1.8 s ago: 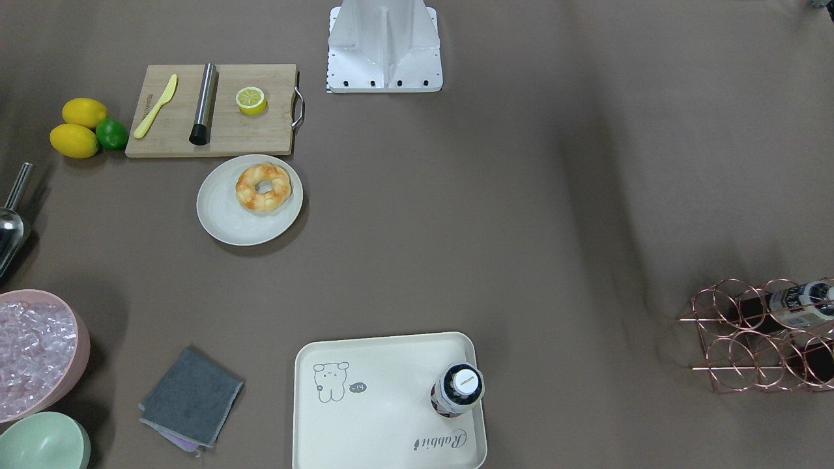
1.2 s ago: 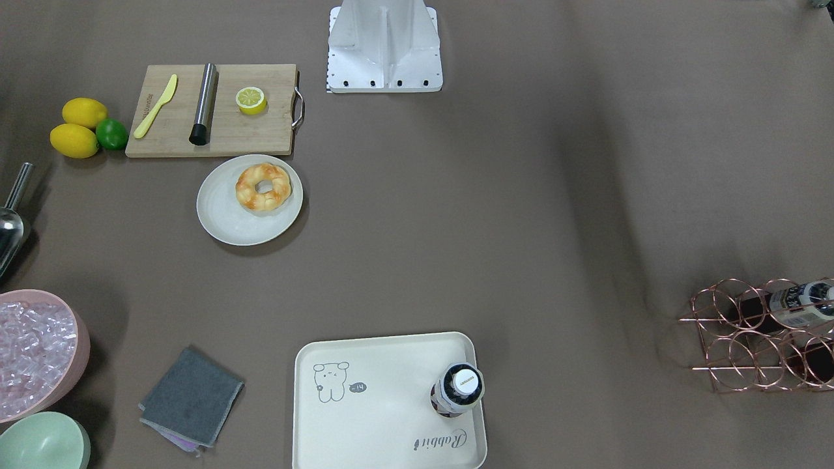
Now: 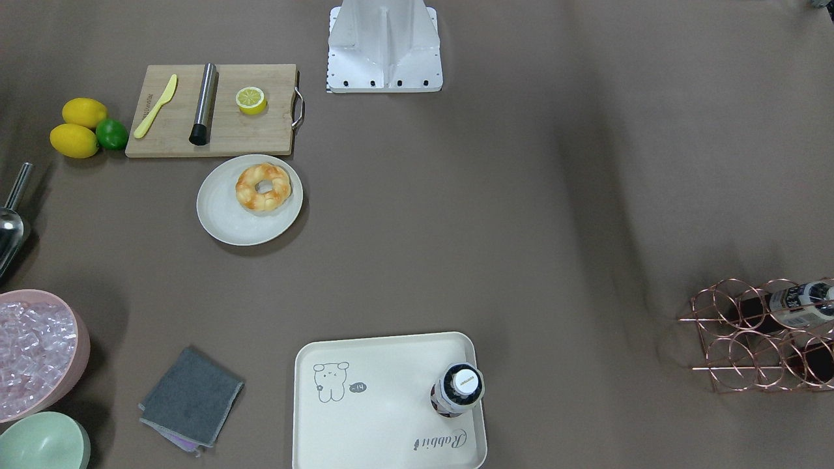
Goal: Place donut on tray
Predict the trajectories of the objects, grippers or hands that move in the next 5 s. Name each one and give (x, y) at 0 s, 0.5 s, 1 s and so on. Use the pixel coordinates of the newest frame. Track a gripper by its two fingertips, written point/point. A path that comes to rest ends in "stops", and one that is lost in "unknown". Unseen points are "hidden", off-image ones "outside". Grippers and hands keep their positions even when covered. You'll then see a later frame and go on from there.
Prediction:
black robot gripper: outside outside outside outside outside outside (23, 147)/(34, 171) (75, 156)/(82, 178) (162, 169)/(166, 189) (202, 168)/(204, 189) (213, 172)/(214, 192)

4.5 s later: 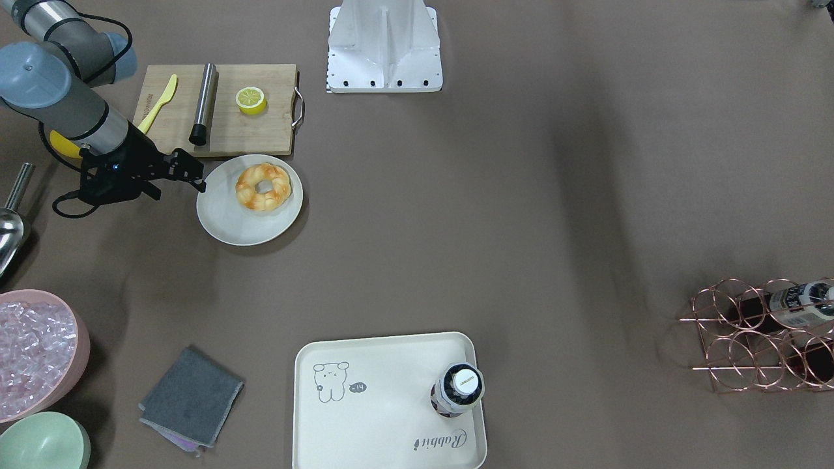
white round plate: (249, 199) (249, 199) (249, 199) (249, 199) (256, 197) (264, 196) (272, 211) (280, 229) (299, 277) (318, 326) (336, 374)
golden donut: (263, 188) (263, 188) (263, 188) (263, 188) (270, 186) (277, 184) (286, 199) (296, 216) (315, 263) (334, 310) (353, 357)
black robot gripper: (201, 168)/(203, 189) (212, 171)/(213, 192) (221, 176)/(221, 195) (216, 189)/(216, 198) (218, 189)/(217, 197) (219, 189)/(218, 196) (225, 203)/(224, 210) (232, 220)/(231, 226) (251, 262)/(248, 269) (269, 304)/(266, 312) (288, 346)/(283, 355)

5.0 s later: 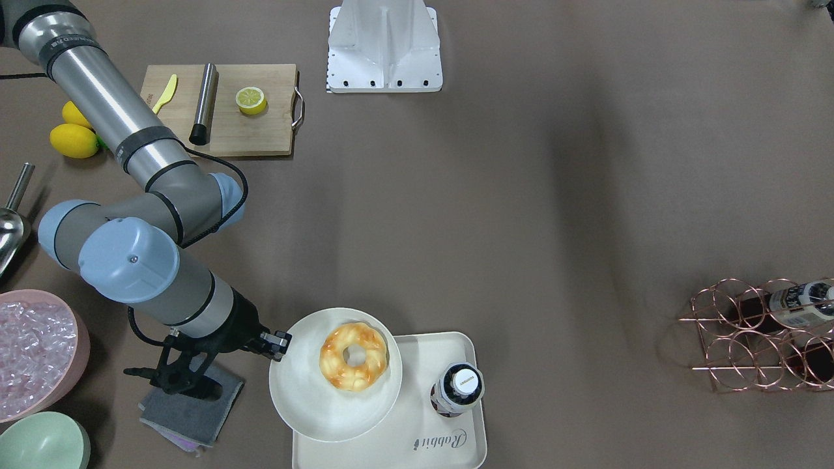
white round plate: (336, 374) (349, 397) stops
golden donut: (353, 357) (366, 379) (372, 383) (375, 386) stops
pink bowl of ice: (31, 354) (31, 354) (31, 354) (31, 354) (31, 354) (31, 354) (27, 357) (22, 360) (15, 358) (8, 357) (8, 357)
black robot gripper: (288, 345)/(283, 354) (309, 366)/(303, 374) (316, 369)/(311, 377) (322, 372)/(315, 378) (327, 377)/(315, 379) (332, 382)/(314, 379) (236, 352)/(221, 350) (126, 316)/(114, 316) (62, 241)/(62, 250) (5, 172)/(16, 190) outside

